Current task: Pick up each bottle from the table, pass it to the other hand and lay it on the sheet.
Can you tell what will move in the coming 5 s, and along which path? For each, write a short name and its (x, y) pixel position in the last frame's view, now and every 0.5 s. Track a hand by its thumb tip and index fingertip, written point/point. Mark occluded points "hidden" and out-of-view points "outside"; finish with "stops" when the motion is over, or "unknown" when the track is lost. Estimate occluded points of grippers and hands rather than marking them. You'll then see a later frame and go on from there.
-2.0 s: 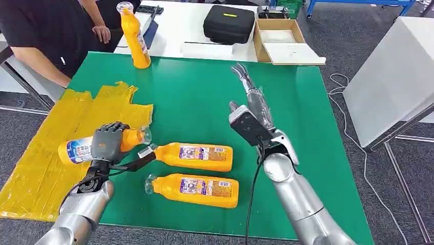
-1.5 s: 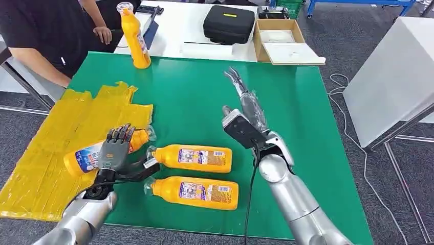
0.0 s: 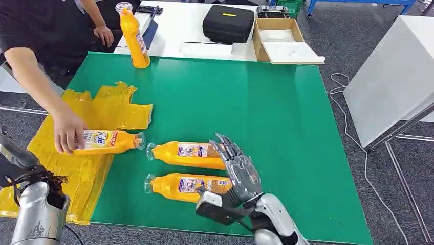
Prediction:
orange juice bottle: (97, 141) (107, 104) (117, 66) (121, 51) stops
orange juice bottle: (193, 189) (193, 189) (193, 189) (193, 189) (193, 189) (193, 189) (190, 187) (188, 185) (184, 170) (181, 155) (178, 133)
left robot hand: (14, 152)/(1, 127) (12, 157)/(1, 134) (10, 161)/(0, 141) (10, 165)/(0, 146) (10, 169)/(0, 151) (10, 173)/(0, 156) (8, 177)/(0, 162) (7, 179)/(0, 166) (10, 166)/(0, 149) (13, 153)/(0, 131) (33, 134)/(31, 110)
right robot hand: (202, 190)/(210, 141) (202, 203)/(205, 157) (202, 216)/(199, 172) (203, 219)/(200, 176) (206, 215)/(205, 174) (209, 211)/(210, 171) (206, 203)/(204, 174) (204, 200)/(201, 173) (203, 189)/(202, 159) (203, 177)/(203, 145) (202, 158)/(203, 125)
human hand on the left: (87, 129)/(81, 148) (99, 102)/(100, 118) (112, 74)/(119, 88) (93, 71)/(100, 82) (53, 84)/(56, 92) (14, 96)/(12, 102) outside outside outside outside outside

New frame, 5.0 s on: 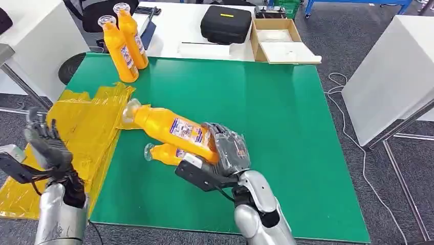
orange juice bottle: (178, 133) (168, 114) (150, 109) (133, 115) (120, 134) (121, 154) (124, 152) (125, 144) (125, 142) (101, 130) (72, 115)
left robot hand: (33, 134)/(31, 110) (95, 126)/(89, 103) (130, 125)/(113, 100) (135, 126)/(118, 101) (132, 138)/(112, 109) (121, 148)/(108, 118) (125, 147)/(113, 127) (127, 139)/(116, 118) (126, 136)/(116, 115) (107, 124)/(91, 103) (83, 109)/(59, 89)
right robot hand: (202, 158)/(203, 125) (191, 139)/(194, 108) (173, 133)/(176, 103) (158, 137)/(160, 109) (144, 156)/(146, 128) (145, 175)/(147, 147) (146, 173)/(148, 147) (148, 169)/(151, 141) (148, 170)/(149, 135) (178, 144)/(184, 110) (216, 112)/(227, 80)
human hand on the right: outside outside outside outside outside outside outside (5, 66)/(12, 68) (17, 57)/(25, 63) (31, 52)/(39, 58) (47, 48)/(54, 53)

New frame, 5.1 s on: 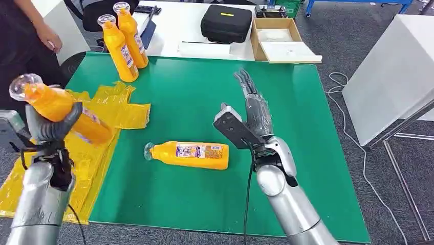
orange juice bottle: (66, 112) (73, 125) (80, 137) (83, 143) (83, 140) (83, 137) (72, 130) (62, 102) (67, 52) (83, 46) (98, 41)
left robot hand: (79, 106)/(53, 87) (90, 122)/(74, 102) (102, 139)/(96, 117) (108, 149)/(106, 126) (108, 148)/(99, 125) (108, 148)/(92, 125) (59, 134)/(45, 115) (53, 114)/(41, 93) (54, 113)/(44, 93) stops
right robot hand: (224, 106)/(236, 74) (212, 112)/(221, 81) (201, 119)/(207, 87) (192, 126)/(197, 94) (189, 134)/(193, 102) (185, 142)/(189, 110) (190, 151)/(195, 121) (198, 161)/(211, 136) (200, 164)/(211, 141) (197, 166)/(206, 142) (194, 168)/(201, 143)
human hand on the left: outside outside outside (19, 111)/(22, 120) (42, 116)/(42, 130) (64, 120)/(62, 141) (56, 113)/(47, 133) (47, 92)/(46, 110) (56, 49)/(73, 63) outside outside
human hand on the right: (50, 47)/(57, 52) (51, 46)/(58, 51) (52, 45)/(58, 50) (49, 44)/(55, 48) (42, 42)/(48, 47) (35, 40)/(40, 46) (38, 42)/(44, 47) (43, 42)/(49, 47) (47, 42)/(53, 47) (51, 45)/(56, 50) (54, 49)/(60, 54)

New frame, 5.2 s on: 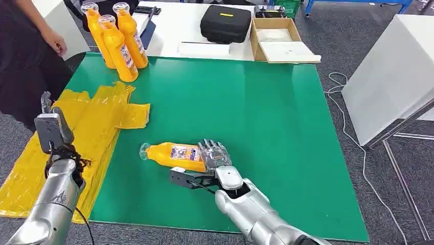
orange juice bottle: (184, 156) (184, 156) (186, 151) (189, 121) (177, 100) (152, 106) (137, 120) (134, 129) stops
left robot hand: (56, 111)/(47, 93) (54, 103)/(45, 85) (60, 97)/(52, 81) (92, 110)/(83, 94) (119, 125)/(108, 105) (129, 127)/(117, 103) (126, 124)/(115, 98) (125, 124)/(115, 96) (127, 127)/(119, 99) (127, 128)/(121, 103) (129, 126)/(121, 102)
right robot hand: (193, 169)/(199, 143) (195, 167)/(200, 145) (199, 163)/(203, 142) (205, 138)/(209, 113) (196, 121)/(200, 94) (175, 126)/(178, 98) (160, 139)/(163, 112) (157, 149)/(159, 123) (156, 152)/(160, 127) (156, 149)/(161, 124) (170, 136)/(177, 112)
human hand on the left: outside outside (10, 111)/(14, 118) (21, 104)/(23, 110) stops

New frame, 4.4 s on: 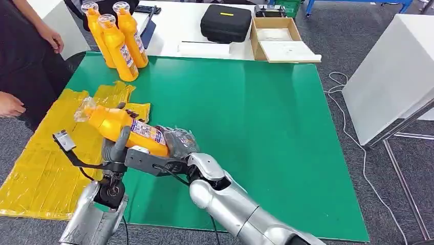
orange juice bottle: (132, 131) (132, 131) (132, 130) (133, 129) (93, 99) (66, 101) (77, 121) (98, 146) (128, 135) (124, 128) (93, 107)
left robot hand: (127, 128)/(121, 104) (128, 127)/(121, 102) (130, 125)/(121, 100) (132, 124)/(121, 99) (110, 97)/(76, 85) (92, 105)/(84, 81) (103, 127)/(103, 102) (121, 150)/(122, 128) (149, 164)/(140, 129) (139, 145)/(128, 114) (108, 106)/(117, 75)
right robot hand: (153, 152)/(157, 127) (167, 139)/(174, 114) (181, 126)/(190, 102) (195, 114)/(207, 89) (214, 117)/(224, 94) (217, 121)/(224, 97) (212, 123)/(219, 99) (206, 125)/(213, 101) (201, 125)/(207, 102) (202, 125)/(207, 100) (209, 120)/(213, 87)
human hand on the left: (22, 103)/(25, 110) (22, 103)/(25, 110) (22, 103)/(25, 110) (22, 103)/(24, 110) (22, 103)/(25, 110) (13, 100)/(17, 109) (15, 101)/(19, 109) (20, 104)/(23, 110) (33, 101)/(31, 106) (88, 103)/(88, 124) (80, 87)/(81, 105)
human hand on the right: (54, 47)/(59, 53) (54, 47)/(59, 53) (55, 47)/(59, 53) (55, 47)/(60, 53) (55, 48)/(60, 53) (53, 48)/(58, 53) (53, 48)/(58, 53) (53, 48)/(58, 53) (53, 48)/(58, 53) (36, 42)/(42, 49) (38, 42)/(43, 48)

